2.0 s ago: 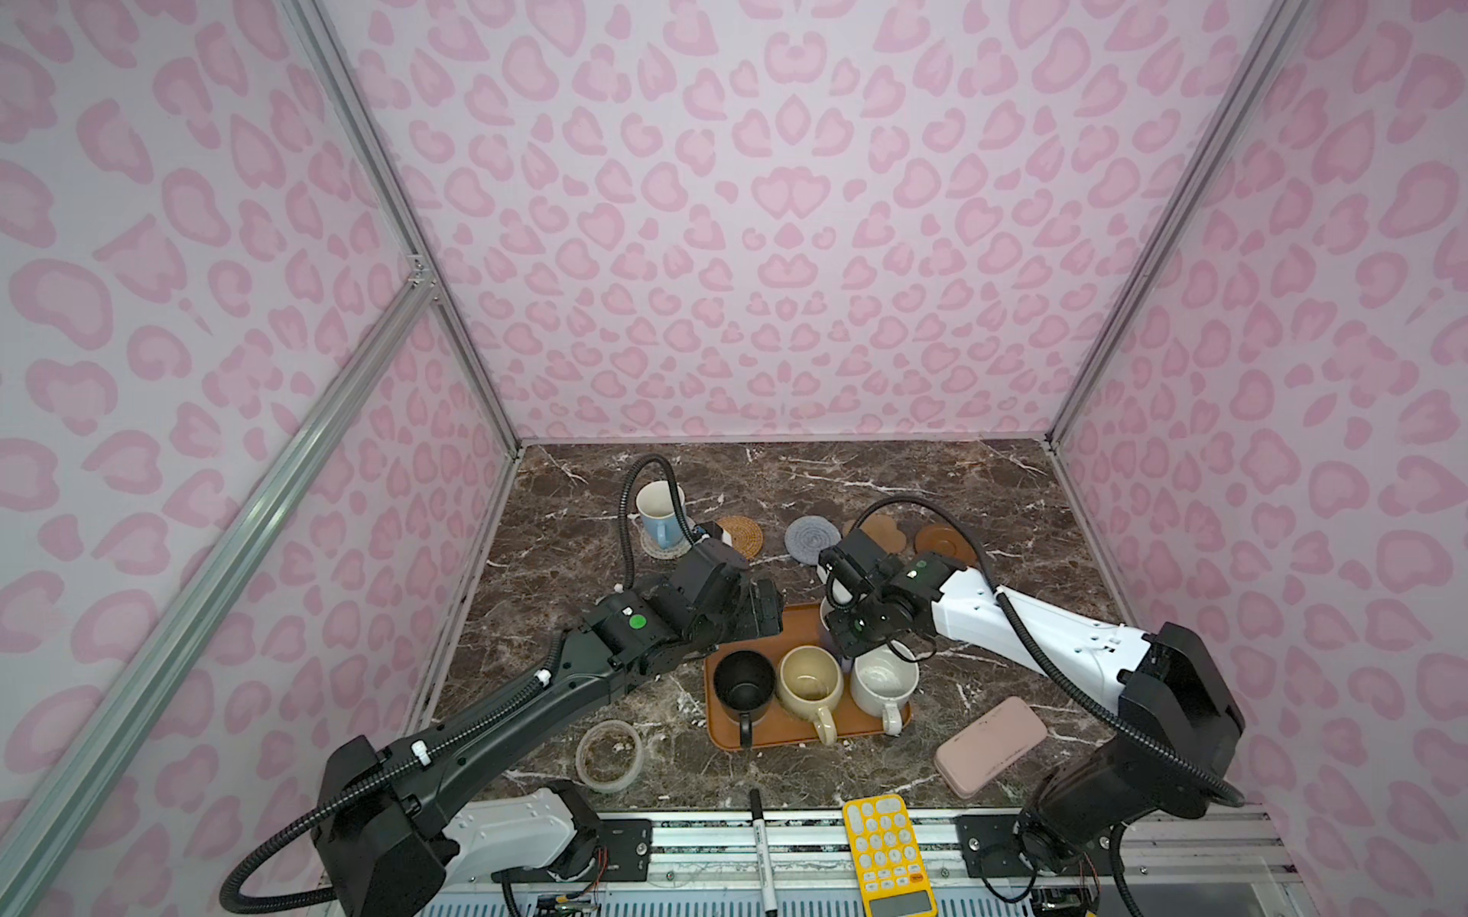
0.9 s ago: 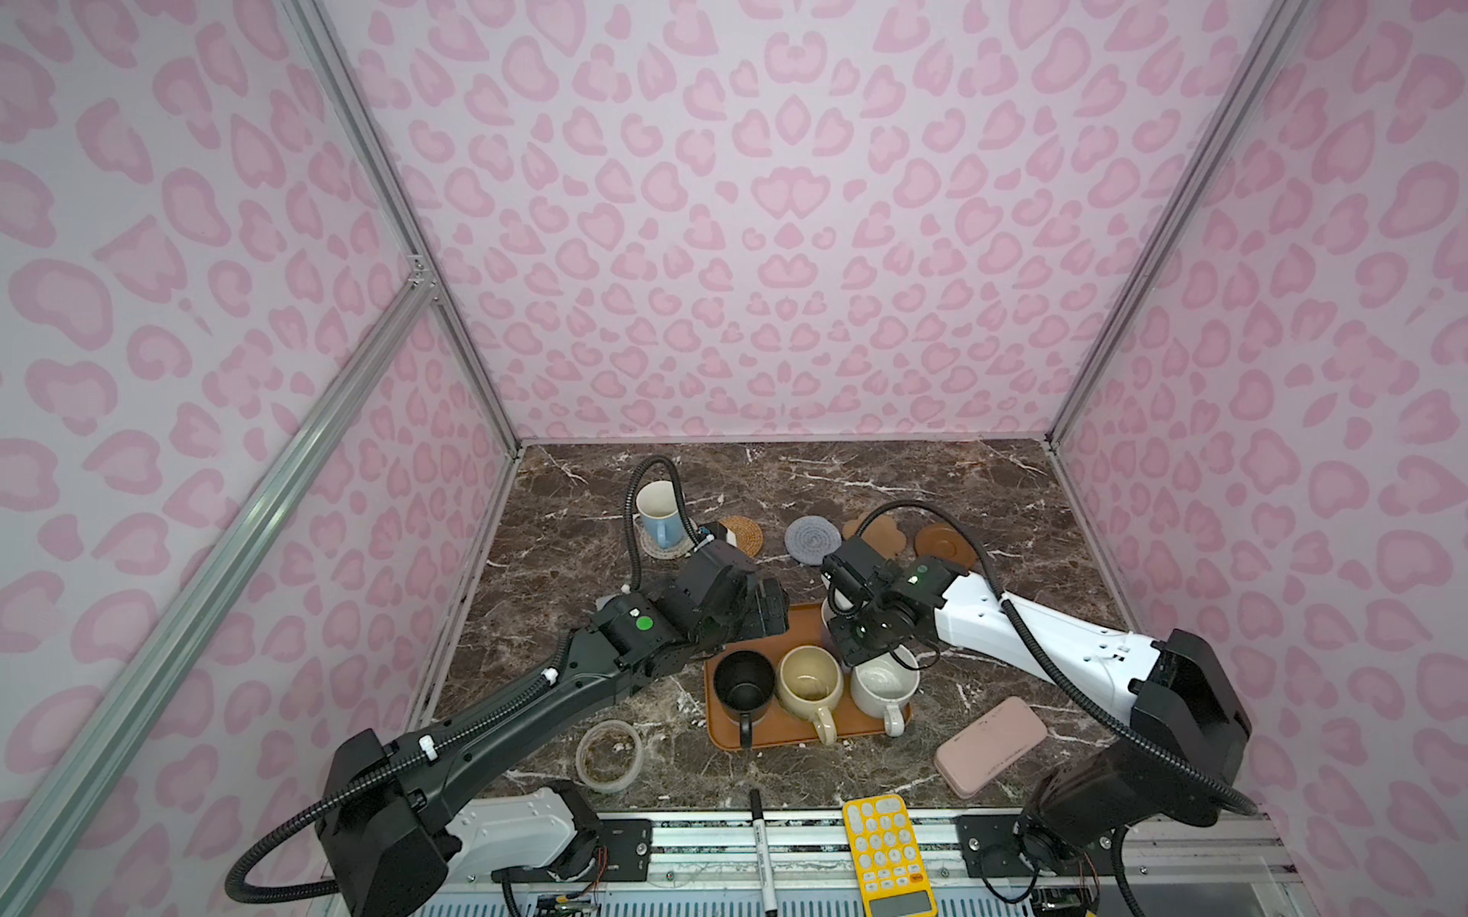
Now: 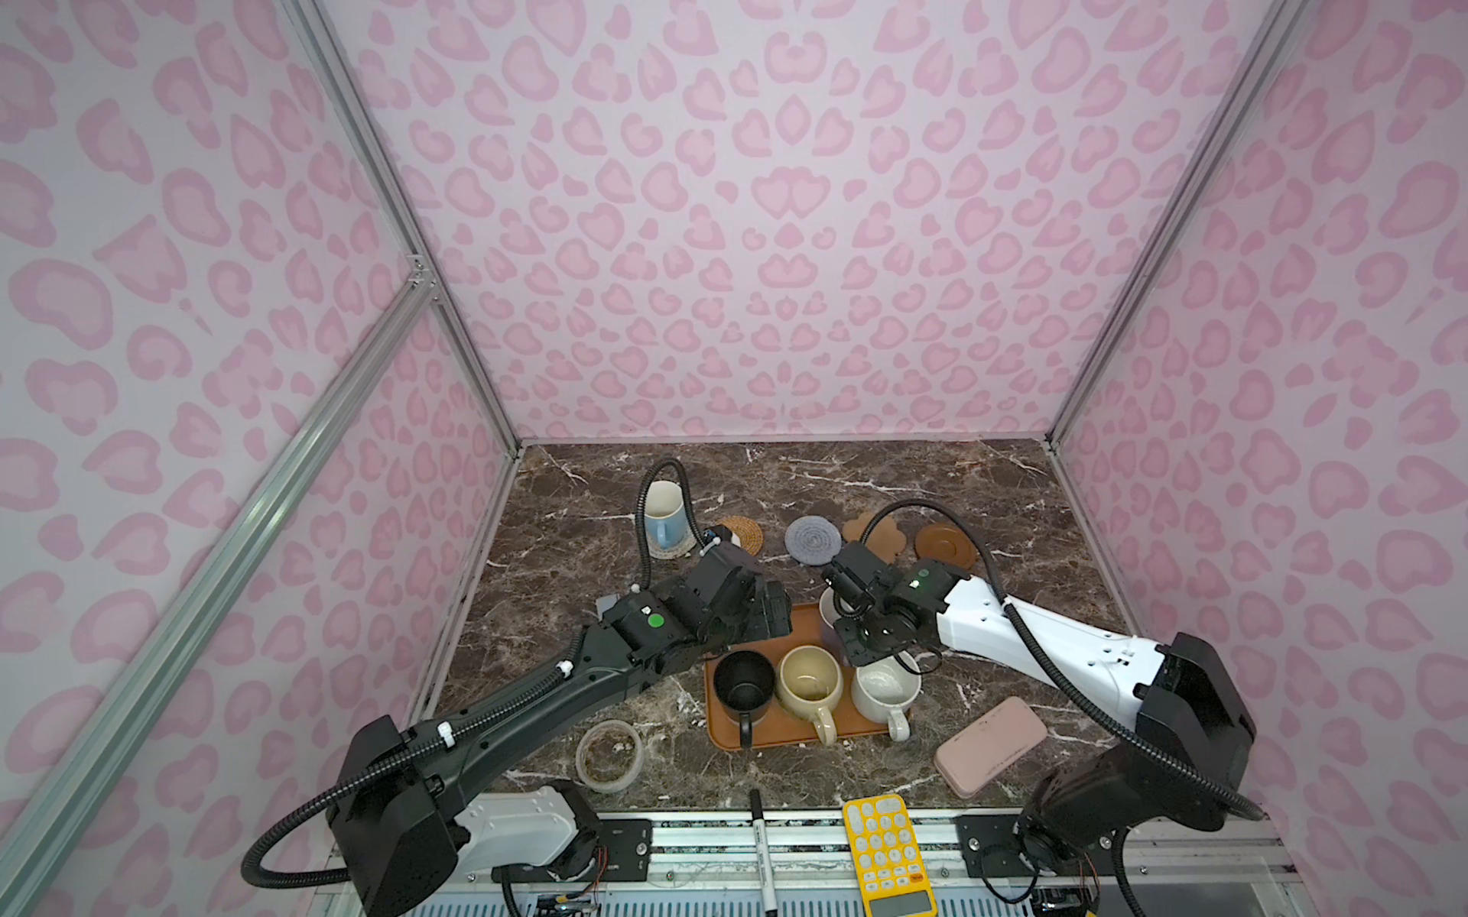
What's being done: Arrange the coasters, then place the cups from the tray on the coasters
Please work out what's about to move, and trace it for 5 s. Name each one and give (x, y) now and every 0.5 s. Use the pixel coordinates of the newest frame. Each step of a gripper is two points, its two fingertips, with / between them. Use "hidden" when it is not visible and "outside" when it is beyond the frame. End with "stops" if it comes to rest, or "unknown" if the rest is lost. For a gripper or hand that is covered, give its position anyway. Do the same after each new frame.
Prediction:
lavender mug: (842, 614) (842, 614) (840, 610) (829, 602) (808, 550) (757, 515) (734, 511) hidden hidden hidden (732, 520)
robot's left gripper: (732, 613)/(790, 603) (733, 612)/(791, 602) (733, 611)/(790, 601) (727, 610)/(784, 598) (706, 578)/(761, 562) (667, 560)/(716, 535) (658, 561)/(706, 535) stops
robot's right gripper: (851, 647)/(869, 641) (842, 649)/(864, 641) (840, 647)/(857, 641) (844, 639)/(848, 637) (819, 590)/(826, 588) (762, 544)/(769, 543) (734, 530)/(741, 530) (730, 534)/(736, 534) (731, 544)/(738, 544) (724, 547)/(742, 547) (711, 545)/(759, 543)

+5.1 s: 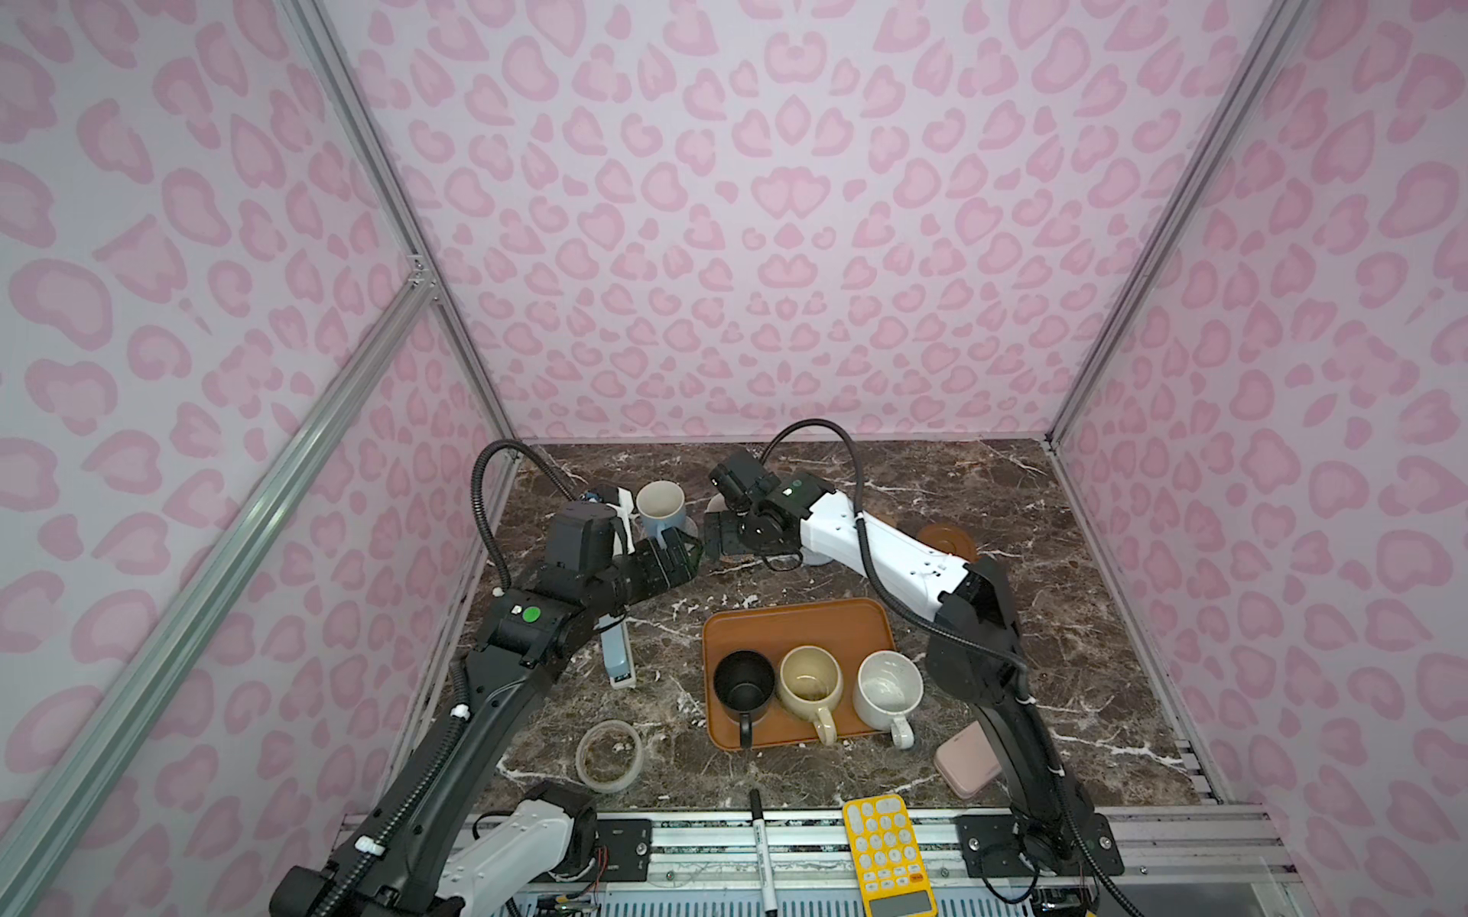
black mug: (743, 685) (743, 685) (743, 685) (743, 685) (743, 683) (740, 676) (737, 662) (739, 637) (759, 580) hidden hidden
robot's left gripper: (654, 568)/(703, 546) (679, 625)/(732, 613) (693, 689)/(752, 681) (707, 715)/(769, 708) (718, 726)/(762, 723) (736, 718)/(752, 717) (734, 716)/(744, 715) (736, 684)/(746, 684) (752, 628)/(763, 628) (792, 571)/(801, 571) (810, 547)/(819, 547)
robot's right gripper: (713, 541)/(769, 539) (805, 537)/(866, 531) (858, 617)/(908, 594) (856, 657)/(904, 631) (853, 664)/(901, 639) (848, 667)/(896, 643) (847, 669)/(892, 647) (822, 659)/(869, 639) (853, 609)/(904, 603) (865, 577)/(911, 581) (879, 556)/(923, 568)

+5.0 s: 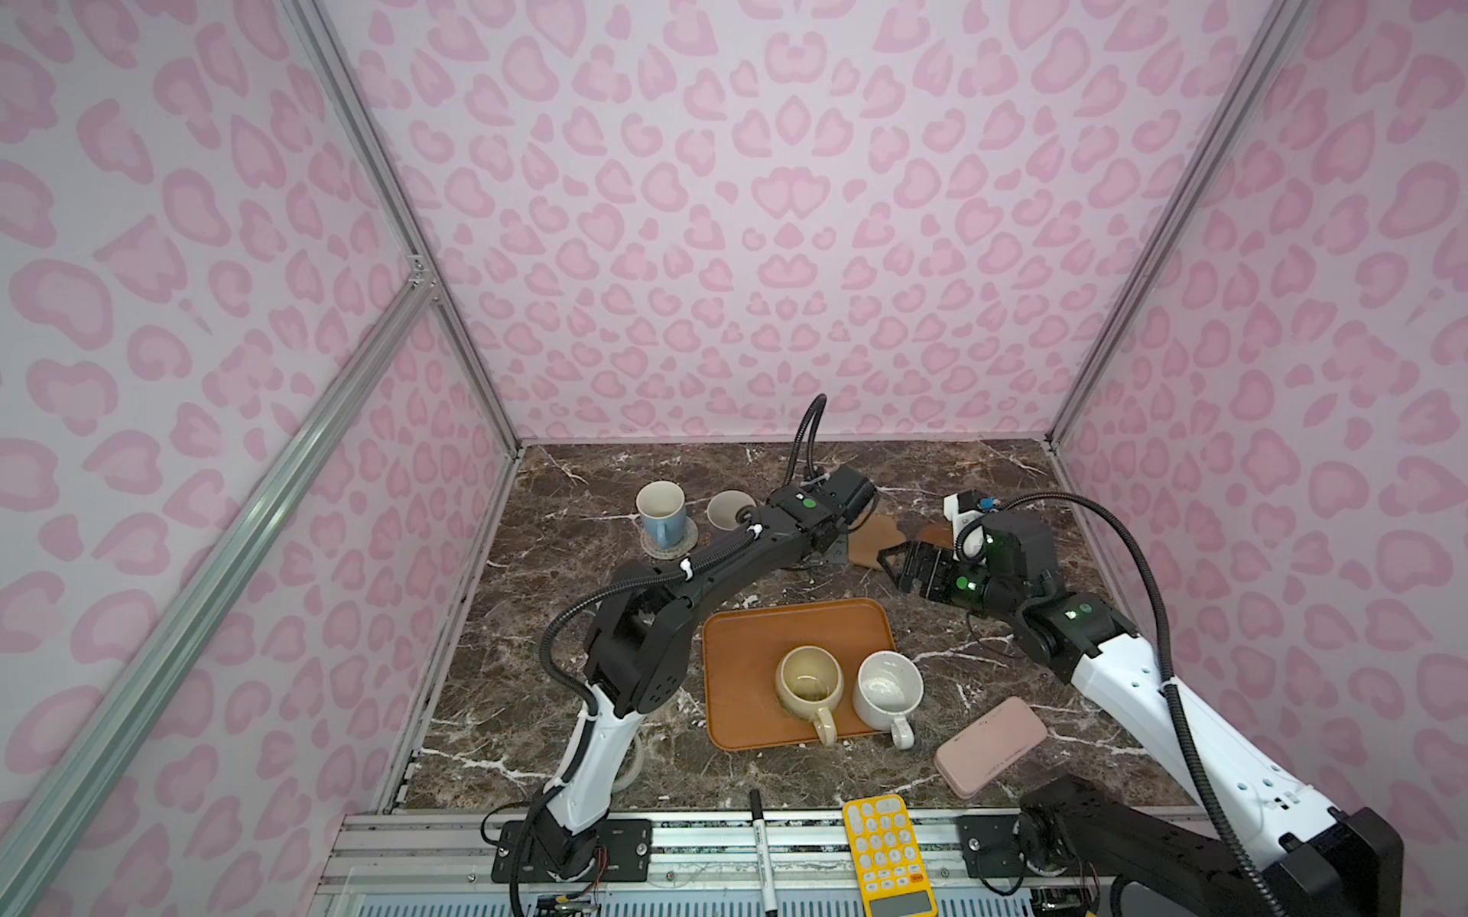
robot's left gripper: (810, 547)/(819, 547) (812, 542)/(820, 542) (810, 539)/(818, 539) (802, 541)/(811, 541) (793, 547)/(808, 546) (768, 536)/(820, 531) (739, 571)/(797, 562) (731, 631)/(785, 623) (715, 666)/(766, 653) (712, 675)/(763, 659) (709, 678)/(759, 662)
robot's right gripper: (879, 556)/(923, 568) (896, 564)/(940, 578) (900, 567)/(943, 581) (900, 567)/(944, 581) (900, 568)/(944, 582) (898, 573)/(946, 581) (874, 615)/(927, 602) (843, 680)/(898, 655) (808, 715)/(855, 689) (804, 732)/(841, 714) (801, 727)/(826, 715)

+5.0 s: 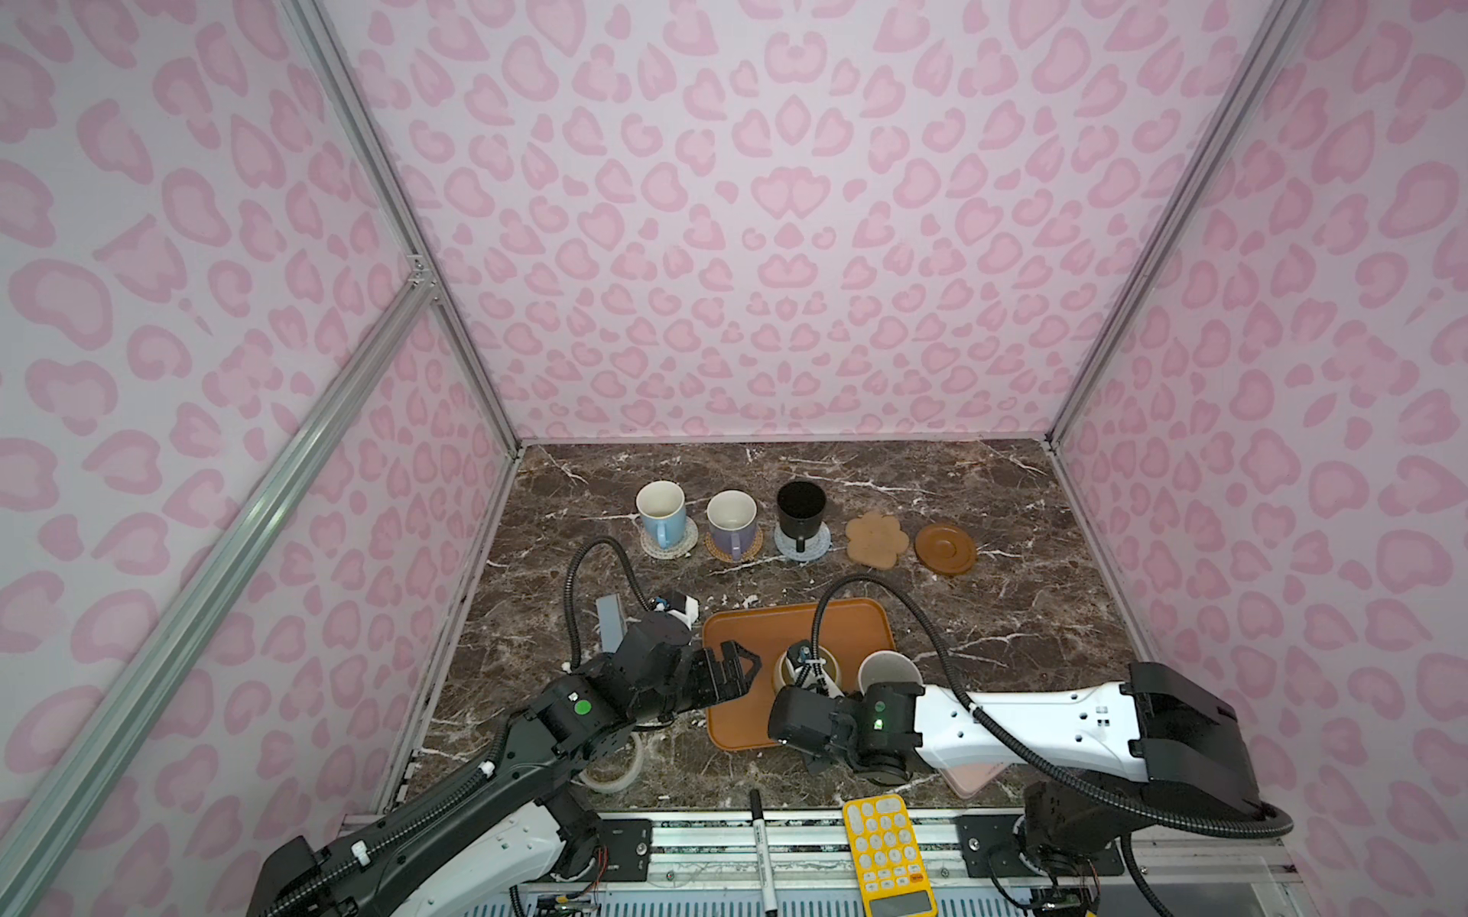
beige mug: (805, 681) (803, 676) (794, 672) (793, 667) (790, 661) (790, 634) (825, 586) (888, 546) (884, 525) (875, 523) (871, 525)
robot's left gripper: (709, 678)/(759, 662) (709, 679)/(758, 662) (713, 677)/(762, 660) (714, 678)/(763, 661) (716, 668)/(764, 650) (712, 634)/(758, 615) (726, 600)/(775, 580) (787, 559)/(838, 542) (810, 526)/(860, 506) (799, 527)/(848, 505) (793, 532)/(843, 510)
robot's right gripper: (801, 727)/(826, 715) (809, 718)/(822, 712) (801, 713)/(815, 708) (798, 709)/(813, 703) (799, 705)/(807, 701) (797, 678)/(806, 675) (835, 624)/(844, 623) (894, 588)/(903, 588) (884, 555)/(892, 555) (876, 548)/(884, 548) (865, 549)/(873, 549)

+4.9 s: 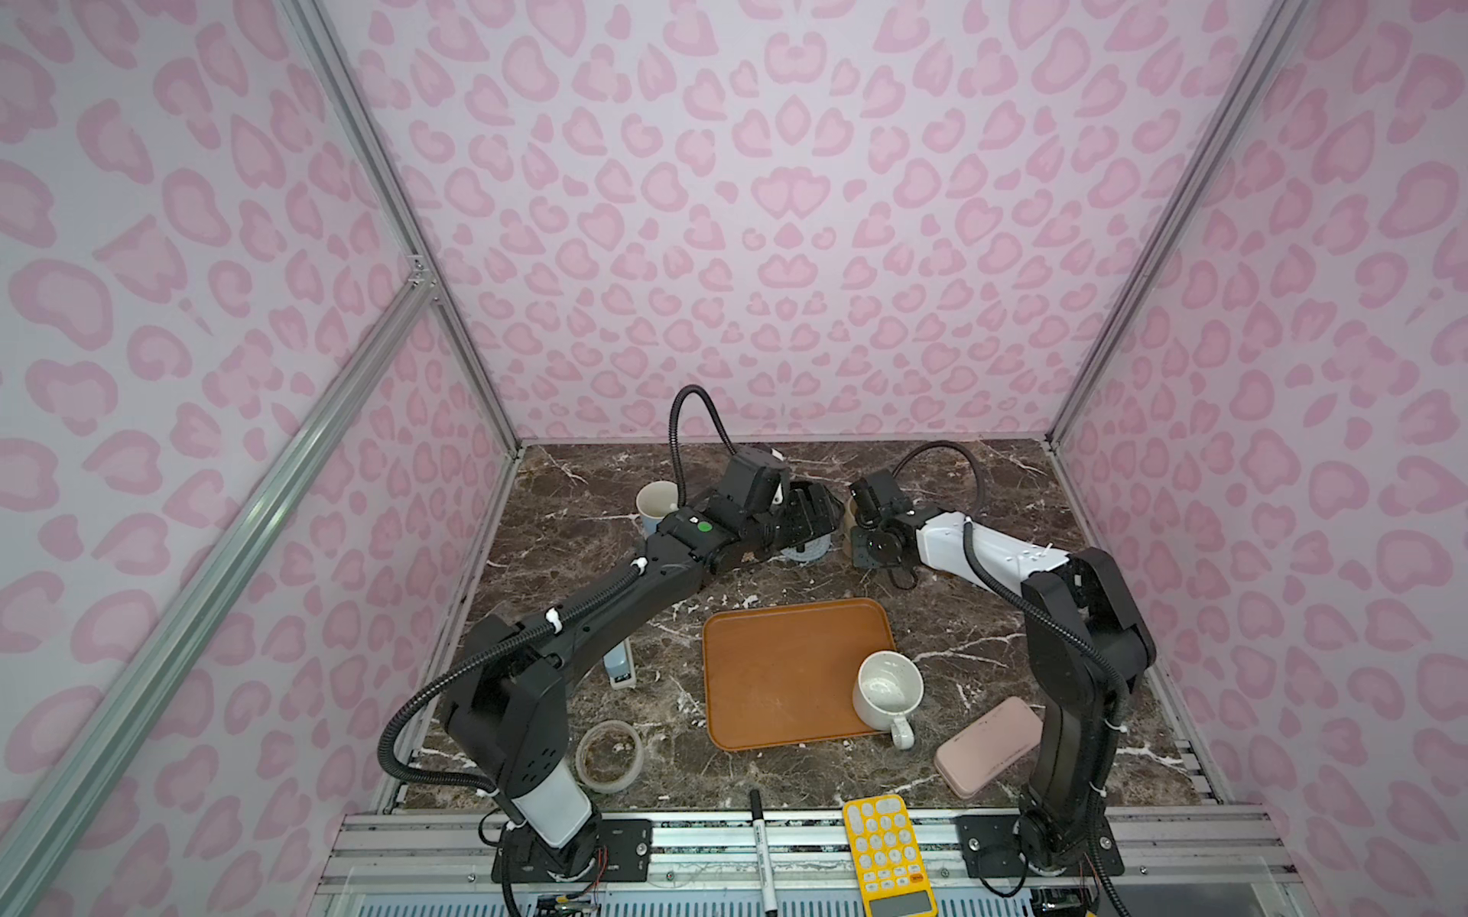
white mug: (888, 692) (888, 692) (888, 692) (888, 692) (888, 692) (888, 692) (888, 692) (887, 691) (883, 683) (916, 633) (951, 572)
robot's left gripper: (796, 531)/(845, 509) (790, 533)/(839, 511) (785, 545)/(835, 524) (783, 546)/(832, 525) (786, 555)/(835, 537) (804, 627)/(858, 620) (793, 673)/(847, 666) (784, 670)/(837, 658) (782, 665)/(835, 653) (789, 617)/(843, 605) (799, 560)/(852, 546)
robot's right gripper: (868, 551)/(876, 551) (868, 540)/(876, 540) (869, 553)/(877, 552) (864, 552)/(883, 551) (868, 546)/(922, 545) (912, 649)/(975, 642) (900, 742)/(948, 727) (888, 732)/(922, 723) (893, 723)/(902, 721) (917, 676)/(927, 676) (959, 605)/(969, 606)

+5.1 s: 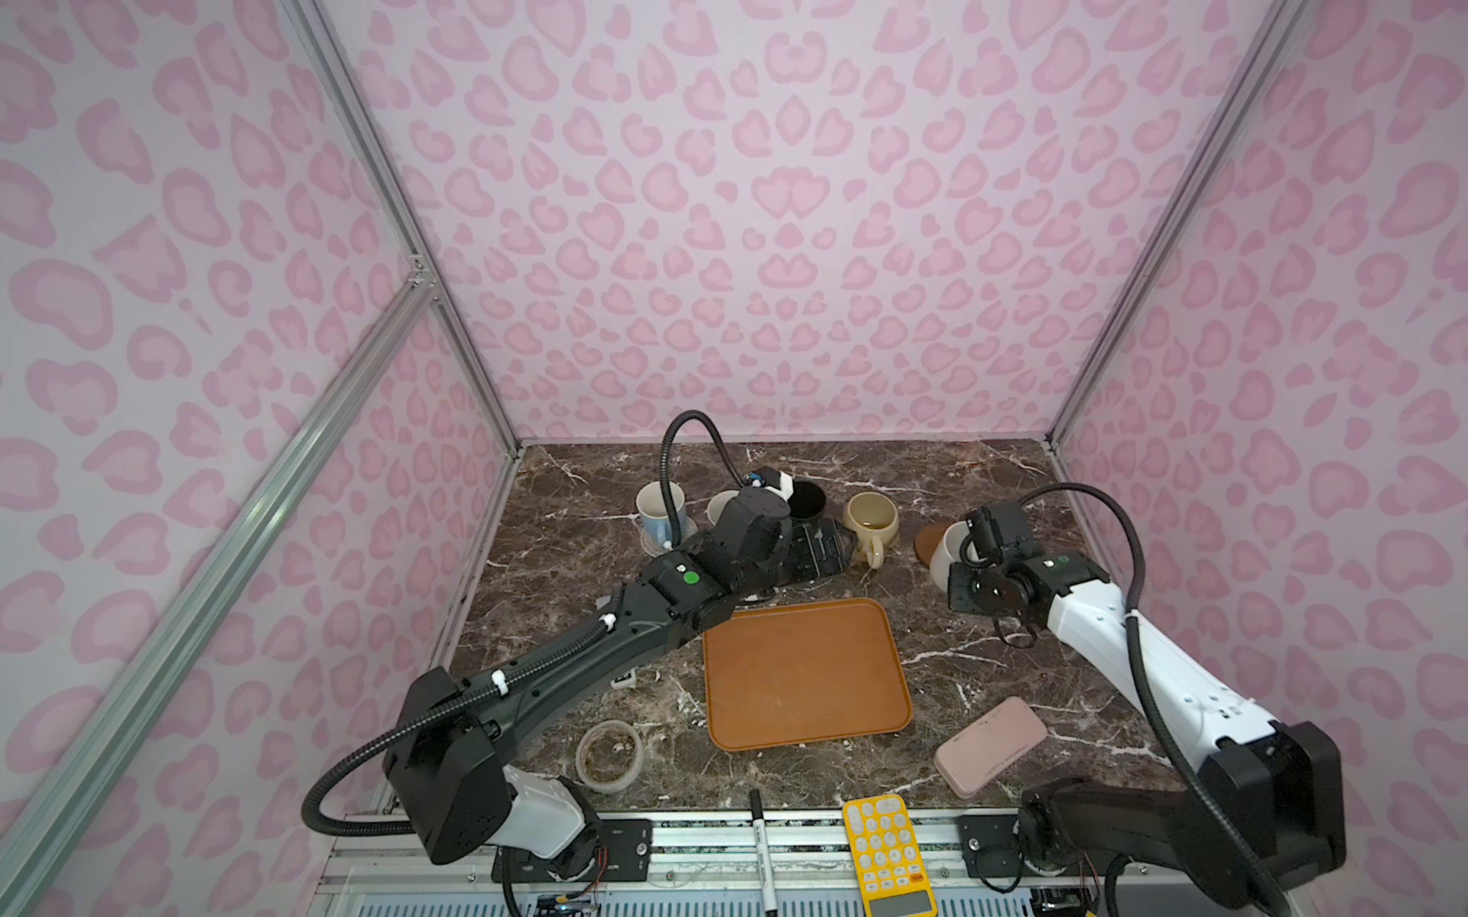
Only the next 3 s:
white mug: (959, 559) (952, 534) stops
robot's left gripper: (804, 552)/(857, 539) (823, 540)/(876, 527) (812, 550)/(864, 537) (706, 537)/(766, 530) (540, 592)/(599, 569) (531, 583)/(586, 564) (561, 564)/(617, 557)
robot's right gripper: (962, 591)/(972, 592) (950, 551)/(959, 552) (948, 556)/(957, 556) (947, 544)/(1006, 549) (992, 574)/(1050, 587) (964, 577)/(1020, 582) (967, 554)/(1026, 559)

